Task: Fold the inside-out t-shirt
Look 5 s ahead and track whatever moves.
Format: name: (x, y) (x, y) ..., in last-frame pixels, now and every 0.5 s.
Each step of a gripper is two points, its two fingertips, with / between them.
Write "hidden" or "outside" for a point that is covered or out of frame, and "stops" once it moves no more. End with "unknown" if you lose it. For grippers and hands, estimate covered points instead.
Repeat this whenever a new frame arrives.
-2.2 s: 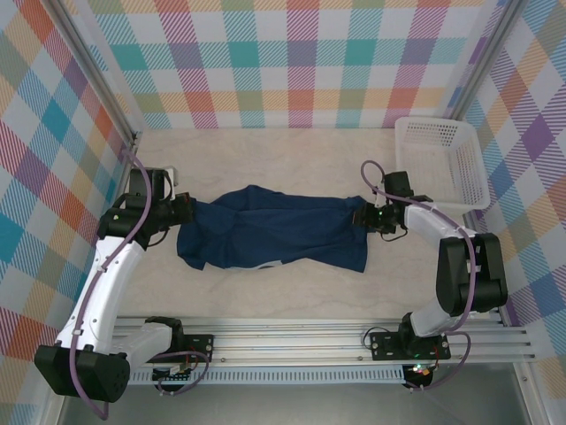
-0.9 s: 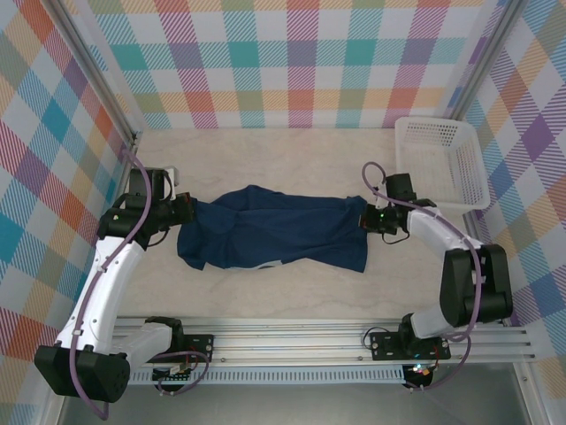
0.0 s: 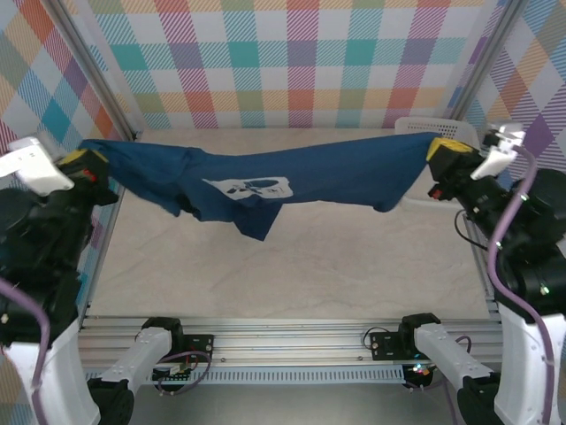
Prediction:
navy blue t-shirt: (265, 177) (264, 194) (253, 129) (263, 135) (276, 226) (276, 221) (255, 209) (278, 219) (258, 56) (273, 158) (275, 173)
robot's left gripper: (92, 145)/(93, 145) (80, 104)/(80, 104) (95, 18)/(95, 18) (172, 143)/(172, 143) (208, 254)/(208, 254) (188, 219)/(188, 219) (89, 198)/(89, 198) (135, 104)/(136, 104) outside (223, 207)/(223, 207) (225, 245)/(226, 245)
robot's right gripper: (435, 138)/(435, 138) (435, 114)/(436, 114) (406, 36)/(406, 36) (379, 128)/(379, 128) (371, 224)/(371, 224) (379, 202)/(379, 202) (422, 184)/(422, 184) (407, 100)/(407, 100) outside (368, 187)/(368, 187) (370, 232)/(371, 233)

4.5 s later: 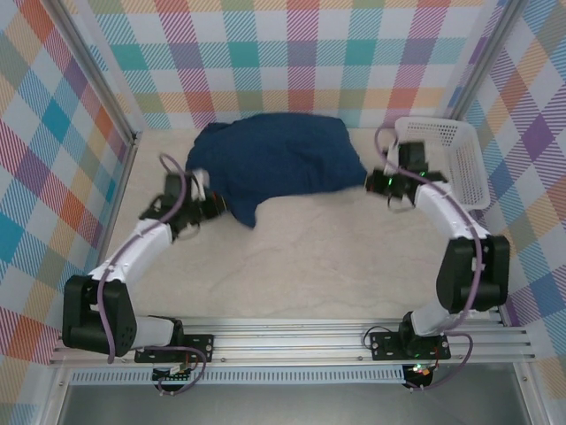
navy blue t-shirt: (273, 158) (275, 173) (278, 188) (280, 200) (281, 206) (281, 207) stops
robot's left gripper: (222, 203)/(222, 203) (226, 245)/(226, 245) (206, 235)/(206, 235) (201, 259)/(202, 258) (187, 273)/(197, 263) (195, 248)/(211, 239) (200, 220)/(215, 211) (199, 219)/(213, 209) stops
robot's right gripper: (368, 183)/(368, 183) (370, 232)/(371, 233) (393, 225)/(394, 225) (398, 239)/(398, 240) (396, 245)/(405, 250) (308, 242)/(321, 241) (248, 279)/(261, 275) (244, 287)/(254, 283) (239, 287)/(252, 282) (242, 283)/(245, 281) (259, 295)/(259, 295)

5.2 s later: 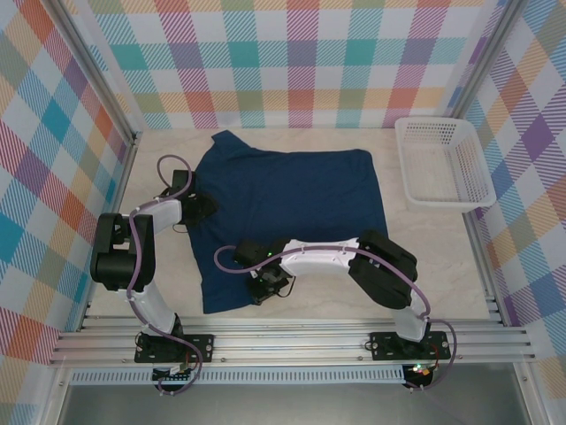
robot's left gripper: (197, 216)/(211, 207) (190, 203)/(206, 191) (225, 232)/(243, 223) (232, 244)/(251, 237) (228, 247)/(248, 240) (237, 279)/(257, 280) (220, 295)/(237, 298) (190, 305)/(205, 300) (204, 307)/(215, 304) (208, 306)/(209, 306) (213, 277)/(213, 277)
robot's right gripper: (259, 297)/(262, 295) (262, 268)/(275, 261) (359, 235)/(376, 237) (384, 254)/(397, 261) (386, 256)/(392, 260) (390, 257)/(390, 257) (388, 253)/(388, 253) (385, 249)/(385, 249) (384, 246)/(384, 246) (384, 246)/(384, 246) (387, 232)/(387, 232)

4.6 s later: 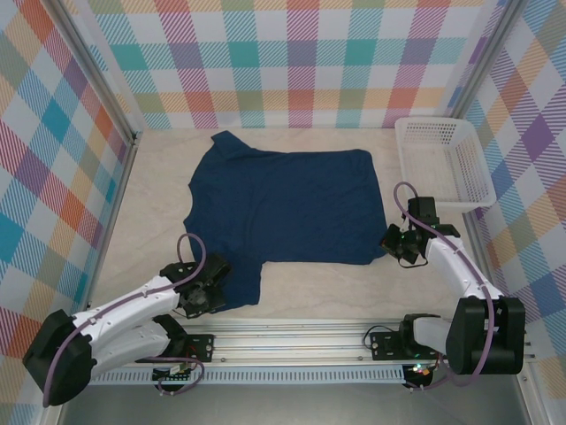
navy blue t-shirt: (279, 212) (279, 204) (280, 196) (280, 193) stops
robot's left gripper: (210, 304)/(210, 304) (211, 268)/(211, 268) (207, 219)/(207, 219) (210, 191)/(211, 191) (209, 182)/(209, 182) (217, 180)/(218, 179) (208, 193)/(221, 185) (225, 214)/(237, 208) (232, 205)/(237, 202) (237, 193)/(237, 193) (244, 174)/(248, 171)
robot's right gripper: (384, 246)/(384, 247) (387, 226)/(387, 226) (384, 196)/(384, 196) (383, 195)/(383, 195) (380, 189)/(380, 189) (373, 183)/(377, 184) (351, 190)/(362, 192) (346, 198)/(357, 200) stops

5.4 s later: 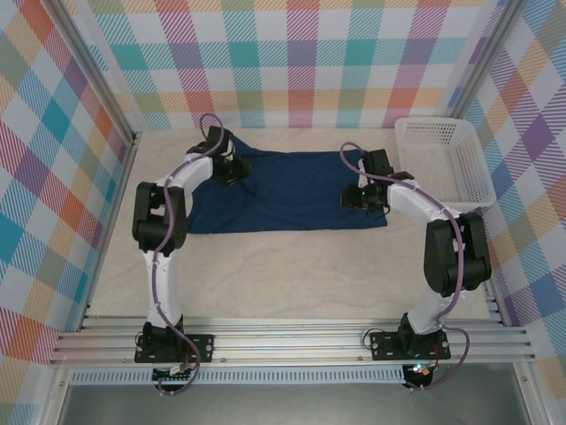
navy blue t-shirt: (280, 189) (280, 189) (280, 189) (280, 189) (280, 189) (281, 190) (285, 208) (287, 230) stops
robot's left gripper: (236, 179)/(248, 174) (241, 186)/(253, 181) (249, 181)/(261, 176) (266, 180)/(277, 176) (222, 215)/(236, 210) (202, 227)/(214, 220) (202, 245)/(214, 236) (192, 272)/(203, 260) (210, 199)/(223, 191) (219, 186)/(231, 181) (210, 178)/(223, 173)
robot's right gripper: (345, 202)/(356, 204) (331, 206)/(342, 207) (332, 207)/(343, 207) (334, 207)/(346, 207) (360, 208)/(371, 211) (365, 215)/(375, 218) (375, 238)/(384, 240) (377, 248)/(392, 252) (356, 181)/(372, 184) (353, 186)/(369, 189) (352, 192)/(367, 194)

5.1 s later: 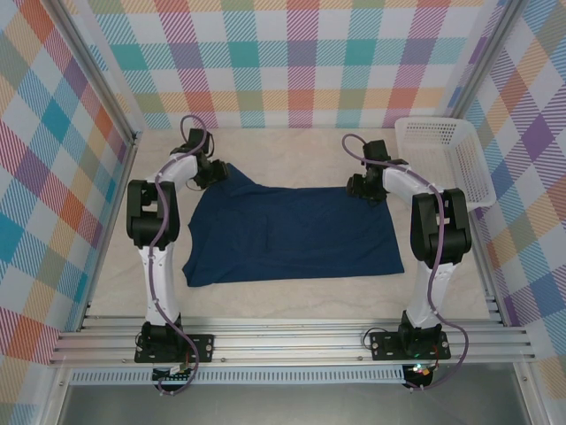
robot's left gripper: (213, 182)/(225, 177) (221, 193)/(234, 189) (210, 176)/(223, 172) (212, 174)/(220, 172) (218, 168)/(219, 168) (221, 162)/(221, 162) (221, 157)/(221, 157) stops
robot's right gripper: (352, 193)/(367, 195) (351, 196)/(366, 199) (350, 198)/(365, 200) (349, 198)/(364, 200) (350, 198)/(365, 200) (360, 180)/(375, 182) (365, 185)/(378, 186) (374, 184)/(375, 184) (379, 179)/(389, 179) (375, 180)/(385, 181) (375, 186)/(384, 187)

